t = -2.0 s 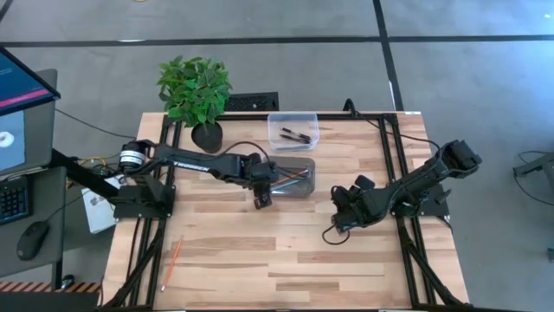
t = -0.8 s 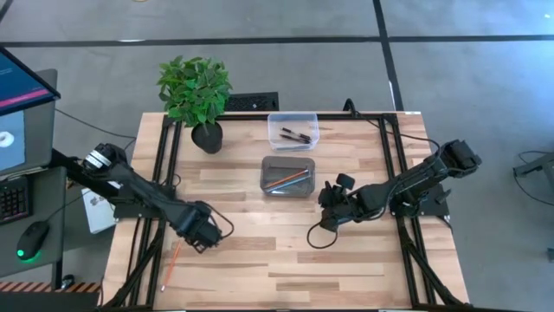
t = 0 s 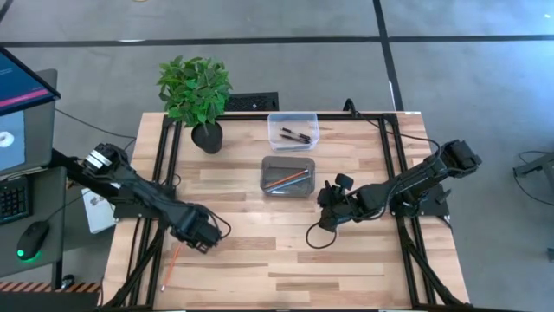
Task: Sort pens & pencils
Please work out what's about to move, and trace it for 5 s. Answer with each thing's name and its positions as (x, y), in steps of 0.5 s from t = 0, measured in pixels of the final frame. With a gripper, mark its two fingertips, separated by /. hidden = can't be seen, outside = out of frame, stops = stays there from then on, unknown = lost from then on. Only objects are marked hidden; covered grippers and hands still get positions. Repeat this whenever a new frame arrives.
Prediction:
orange pencil: (172, 263) (172, 263) (170, 263) (171, 263) (171, 263) (172, 264) (172, 265) (169, 266) (171, 268) (174, 268) (183, 263)
robot's left gripper: (183, 238)/(188, 242) (179, 242)/(184, 245) (177, 242)/(182, 245) (176, 238)/(181, 242) (178, 239)/(183, 243) (174, 237)/(179, 241) (173, 240)/(176, 242) (179, 245)/(179, 245) (189, 245)/(189, 245) (195, 243)/(195, 243) (198, 242)/(199, 242)

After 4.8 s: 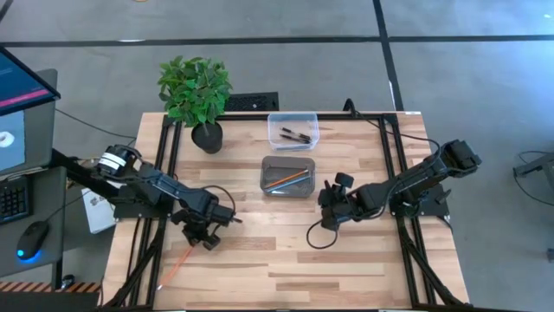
orange pencil: (177, 267) (192, 258) (229, 225) (237, 227) (243, 227) (250, 227) stops
robot's left gripper: (197, 242)/(197, 243) (212, 236)/(212, 236) (247, 212)/(247, 212) (251, 218)/(251, 218) (268, 218)/(268, 218) (275, 222)/(275, 222) (275, 224)/(275, 224) (275, 222)/(276, 224) (251, 219)/(251, 226) (234, 218)/(235, 225) (227, 215)/(228, 222)
robot's right gripper: (322, 202)/(325, 193) (321, 199)/(325, 190) (322, 201)/(325, 192) (319, 202)/(322, 193) (310, 208)/(313, 198) (303, 217)/(304, 208) (302, 219)/(303, 209) (303, 218)/(304, 208) (301, 215)/(303, 205) (287, 227)/(287, 217) (277, 241)/(276, 231)

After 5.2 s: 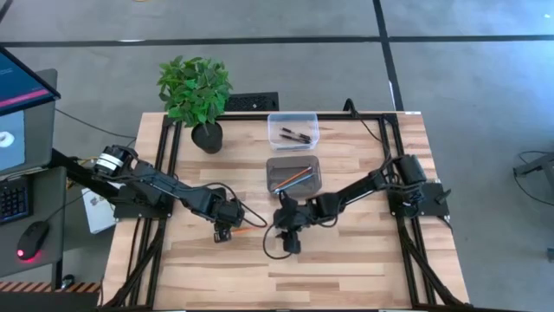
robot's left gripper: (228, 217)/(229, 225) (233, 224)/(234, 231) (249, 243)/(249, 250) (239, 234)/(240, 242) (239, 234)/(240, 241) (239, 234)/(240, 242) (239, 234)/(239, 242) (238, 236)/(238, 243) (237, 236)/(237, 243) (235, 235)/(236, 242) (238, 227)/(239, 235)

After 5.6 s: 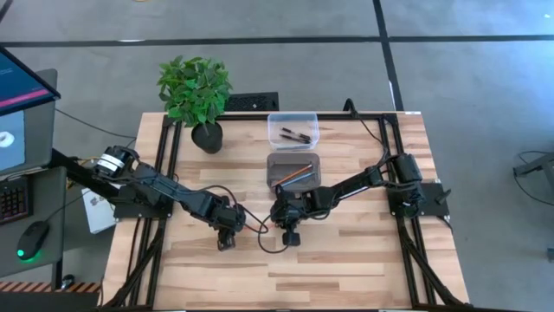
robot's left gripper: (231, 226)/(232, 233) (230, 223)/(231, 230) (231, 226)/(231, 227) (233, 224)/(233, 226) (234, 223)/(234, 225) (235, 223)/(235, 224) (237, 223)/(237, 224) (238, 223)/(238, 224) stops

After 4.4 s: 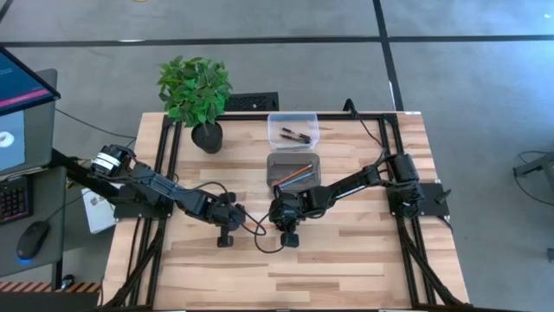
orange pencil: (259, 226) (260, 226) (261, 226) (263, 227) (264, 229) (264, 229) (265, 228) (266, 228) (267, 228) (268, 228) (271, 217)
robot's right gripper: (279, 229)/(279, 225) (282, 227)/(282, 224) (291, 226)/(291, 222) (293, 226)/(293, 222) (300, 230)/(300, 219) (299, 231)/(299, 223) (298, 232)/(298, 225) (295, 239)/(295, 232) (294, 235)/(294, 233) (294, 231)/(294, 229) (293, 228)/(293, 226)

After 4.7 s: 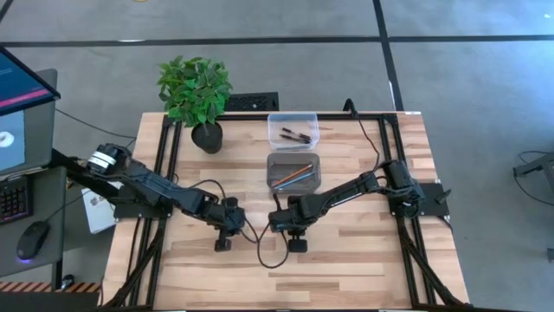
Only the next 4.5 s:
orange pencil: (268, 228) (273, 210) (278, 193) (286, 177) (294, 176) (296, 173) (288, 174) (278, 176) stops
robot's left gripper: (240, 232)/(240, 234) (238, 233)/(238, 235) (246, 221)/(246, 223) (261, 213)/(261, 215) (274, 184)/(274, 186) (277, 174)/(277, 176) (278, 172)/(279, 182) (278, 170)/(279, 179) (279, 176)/(280, 177) (279, 178)/(279, 178)
robot's right gripper: (293, 230)/(293, 228) (292, 225)/(292, 223) (289, 208)/(289, 207) (307, 185)/(308, 183) (302, 181)/(303, 179) (300, 179)/(301, 177) (287, 182)/(287, 180) (282, 185)/(282, 184) stops

